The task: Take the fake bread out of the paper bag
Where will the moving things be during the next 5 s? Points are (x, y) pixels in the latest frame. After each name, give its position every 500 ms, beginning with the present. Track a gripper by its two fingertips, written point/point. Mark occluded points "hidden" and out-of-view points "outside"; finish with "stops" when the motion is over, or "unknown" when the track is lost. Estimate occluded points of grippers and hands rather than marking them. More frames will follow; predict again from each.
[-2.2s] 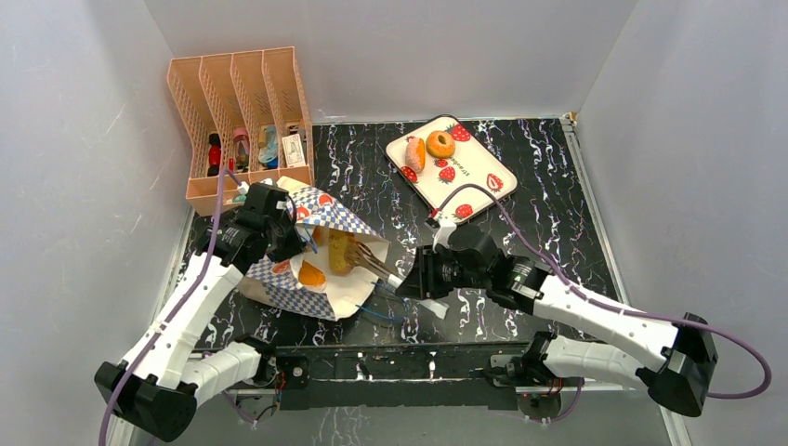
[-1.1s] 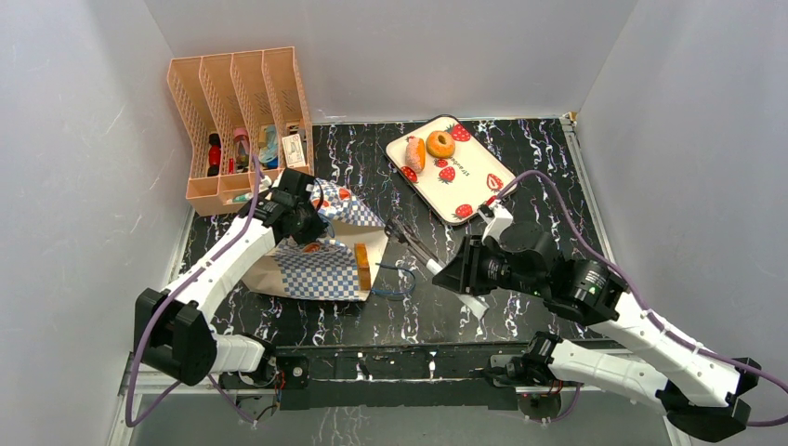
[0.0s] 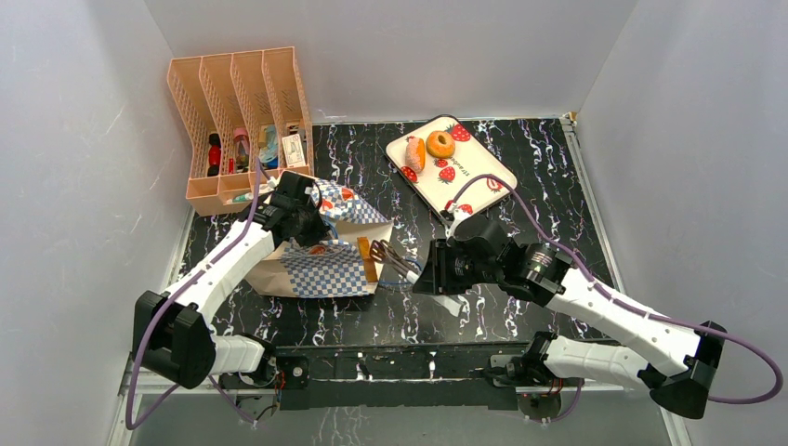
yellow-brown bread slice: (366, 259) (367, 257) (366, 257) (361, 255) (358, 257) (355, 256) (356, 252) (357, 247) (357, 242) (357, 237) (357, 234)
white-handled metal tongs: (415, 277) (413, 279) (409, 282) (402, 286) (396, 290) (394, 293) (392, 292) (390, 290) (389, 285) (387, 281) (389, 277)
robot's right gripper: (414, 289)/(421, 289) (412, 292)/(419, 291) (408, 294)/(416, 292) (399, 301)/(408, 298) (399, 305)/(408, 301) (395, 306)/(405, 304) (391, 302)/(401, 301) (387, 300)/(398, 301) (385, 305)/(394, 306) (375, 299)/(383, 301) (381, 288)/(387, 290)

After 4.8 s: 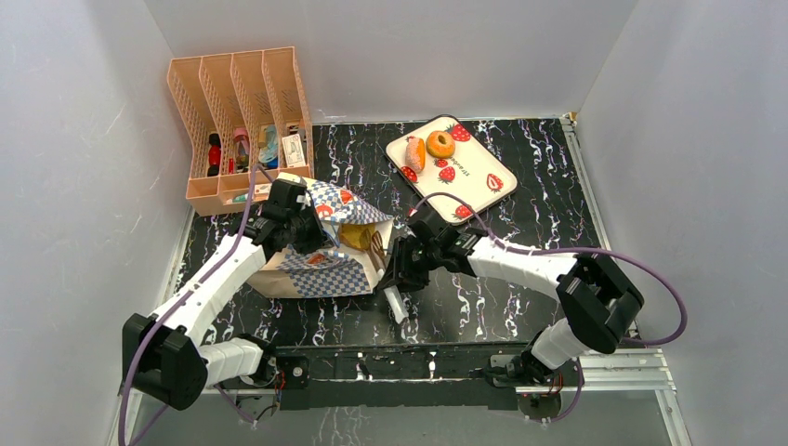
white-handled metal tongs: (387, 278) (390, 276) (388, 280) (384, 286) (385, 287) (387, 285) (385, 284) (383, 286) (384, 291) (381, 292) (378, 293)
robot's right gripper: (380, 288)/(387, 290) (383, 285)/(390, 289) (383, 291)/(391, 296) (379, 300)/(386, 304) (378, 296)/(384, 300) (383, 298)/(388, 301) (379, 295)/(386, 300) (377, 298)/(384, 304) (378, 302)/(385, 309) (374, 304)/(381, 312) (371, 304)/(373, 306)

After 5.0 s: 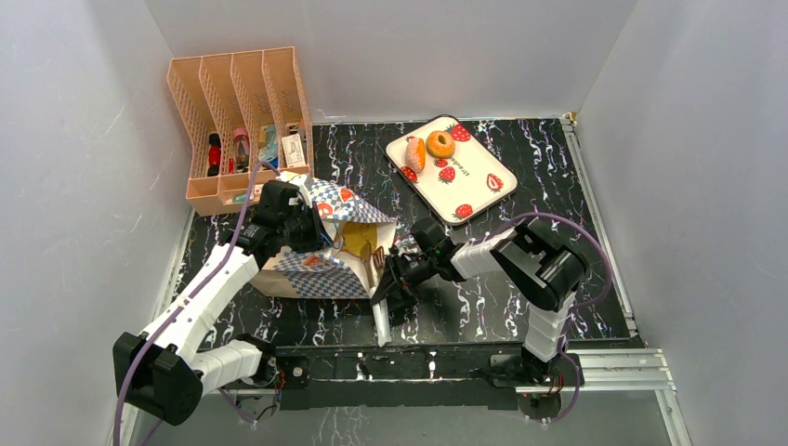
yellow-brown bread slice: (358, 238) (359, 238) (365, 240) (373, 239) (386, 232) (396, 229) (405, 222) (414, 203) (428, 175) (446, 145) (459, 136)
white-handled metal tongs: (378, 293) (377, 289) (382, 287) (388, 288) (394, 290) (400, 290) (405, 287) (406, 269) (409, 233) (416, 194) (428, 173)
robot's left gripper: (332, 243)/(332, 243) (330, 243)/(330, 243) (321, 243)/(321, 243) (324, 235)/(324, 235) (338, 222)/(338, 222) (338, 217)/(338, 217) (337, 218)/(337, 218) (337, 218)/(337, 218) (334, 229)/(334, 229) stops
robot's right gripper: (372, 305)/(377, 312) (373, 304)/(374, 305) (377, 299)/(379, 302) (384, 299)/(385, 302) (390, 302)/(391, 305) (395, 303)/(396, 306) (398, 298)/(399, 301) (397, 275)/(398, 278) (398, 225)/(399, 228) (408, 182)/(408, 185) (419, 181)/(419, 184)

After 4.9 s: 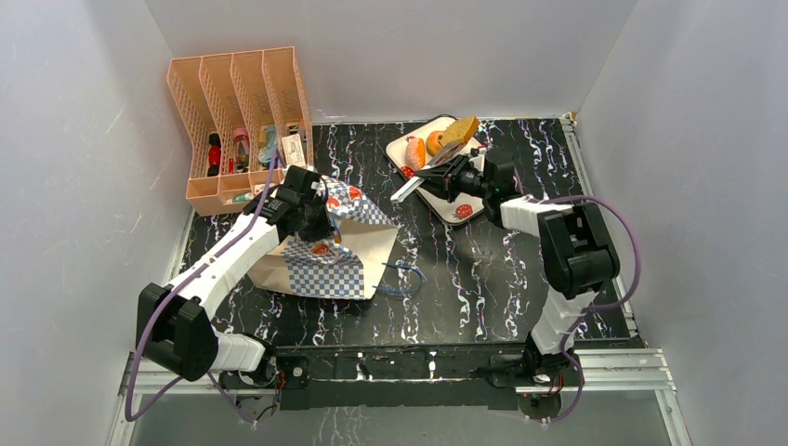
yellow-brown bread slice: (458, 133) (466, 155) (467, 163) stops
white-handled metal tongs: (427, 171) (437, 185) (440, 192) (444, 190) (448, 189) (450, 194) (450, 210) (435, 247) (416, 295) (408, 302) (395, 288)
robot's right gripper: (414, 177)/(414, 179) (425, 188)/(424, 192) (428, 197)/(427, 203) (429, 197)/(428, 204) (436, 188)/(434, 195) (438, 192)/(437, 200) (440, 203)/(441, 210) (433, 231)/(436, 235) (414, 293)/(420, 293) (411, 324)/(417, 322) (400, 310)/(405, 307)

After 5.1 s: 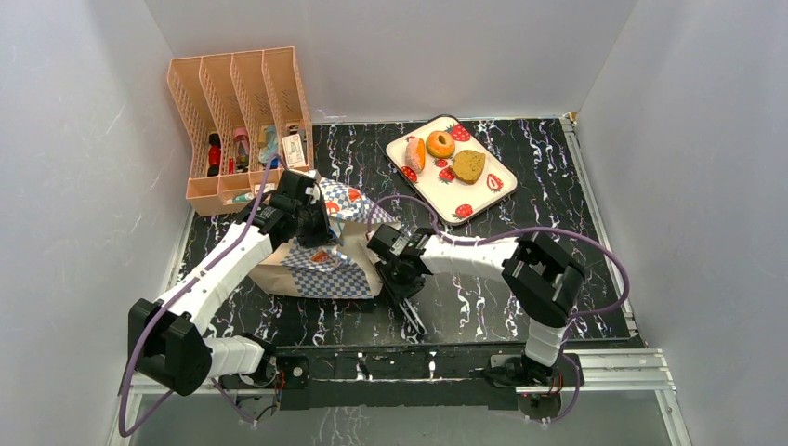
blue checkered paper bag: (323, 244) (321, 246) (321, 248) (321, 249) (321, 250) (321, 250) (322, 252) (323, 258) (324, 262) stops
white-handled metal tongs: (392, 283) (383, 277) (383, 277) (383, 276) (387, 278) (397, 285) (390, 288) (377, 290) (382, 298) (386, 306) (380, 306)
orange-topped bread piece: hidden hidden hidden hidden hidden hidden (331, 249) (330, 256) (326, 264) stops
robot's left gripper: (334, 242)/(334, 242) (331, 247)/(331, 247) (331, 250)/(331, 250) (331, 251)/(331, 251) (330, 252)/(330, 252) (327, 253)/(327, 253) (325, 255)/(325, 255) (322, 256)/(322, 256) (320, 258)/(320, 258) (314, 260)/(314, 260) (313, 265)/(313, 265)
robot's right gripper: (396, 302)/(402, 299) (387, 291)/(395, 287) (385, 288)/(396, 282) (385, 286)/(398, 280) (391, 288)/(401, 283) (405, 298)/(413, 295) (402, 302)/(410, 298) (385, 299)/(392, 296) (375, 303)/(382, 302) (393, 312)/(399, 315) (386, 315)/(391, 319)

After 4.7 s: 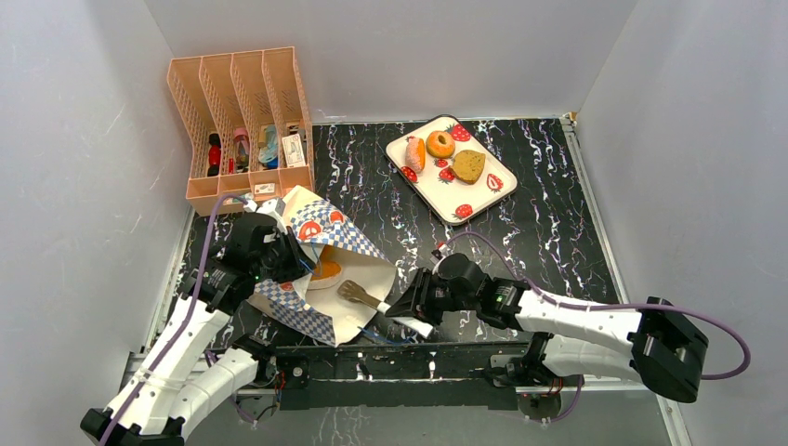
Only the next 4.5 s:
white-handled metal tongs: (385, 308) (376, 304) (374, 301) (372, 298) (369, 294) (364, 290) (359, 289) (358, 287) (362, 286) (371, 286)
robot's right gripper: (387, 316)/(392, 320) (378, 311)/(384, 317) (377, 306)/(383, 313) (376, 305)/(382, 312) (373, 298)/(379, 305) (366, 296)/(372, 303) (359, 295)/(365, 300) (361, 292)/(366, 298) (369, 294)/(375, 298) (380, 295)/(386, 299)

